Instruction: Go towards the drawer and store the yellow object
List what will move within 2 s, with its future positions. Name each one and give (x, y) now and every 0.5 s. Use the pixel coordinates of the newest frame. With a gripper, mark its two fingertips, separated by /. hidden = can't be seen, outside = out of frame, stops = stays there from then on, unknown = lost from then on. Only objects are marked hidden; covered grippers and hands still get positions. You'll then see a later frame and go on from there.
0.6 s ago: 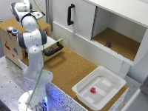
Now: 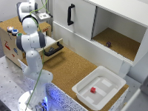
gripper: (37, 29)/(34, 30) (42, 37)/(40, 38) (42, 40)/(40, 41) (43, 40)/(40, 41) (44, 36)/(38, 39)

